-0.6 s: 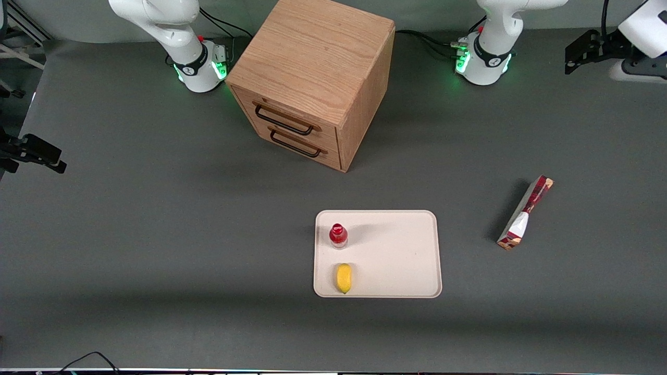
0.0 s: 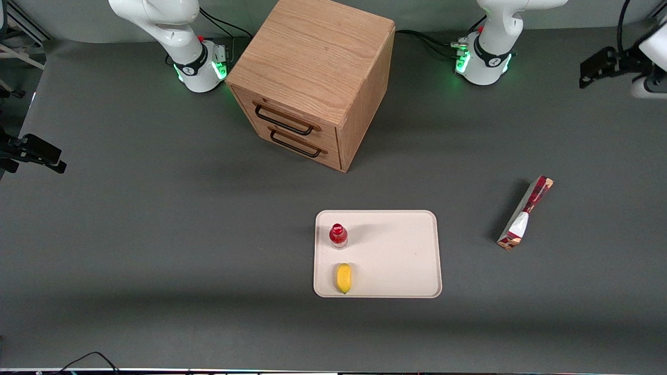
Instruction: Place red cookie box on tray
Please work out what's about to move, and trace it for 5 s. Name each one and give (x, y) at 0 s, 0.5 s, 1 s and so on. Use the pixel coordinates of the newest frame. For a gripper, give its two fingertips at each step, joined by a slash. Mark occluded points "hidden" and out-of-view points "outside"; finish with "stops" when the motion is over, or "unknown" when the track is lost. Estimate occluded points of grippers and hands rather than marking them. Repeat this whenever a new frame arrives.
red cookie box: (525, 213) (525, 213) (525, 213) (527, 214) (531, 215) (560, 210) (528, 220) (483, 233) (438, 246) (427, 249) (427, 249)
right gripper: outside outside (521, 209)/(535, 217) (522, 211)/(536, 217) (524, 213)/(537, 218) (557, 207)/(572, 212) (525, 218)/(539, 221) (478, 232)/(493, 233) (432, 246)/(446, 246) (451, 236)/(468, 236) (489, 219)/(511, 219)

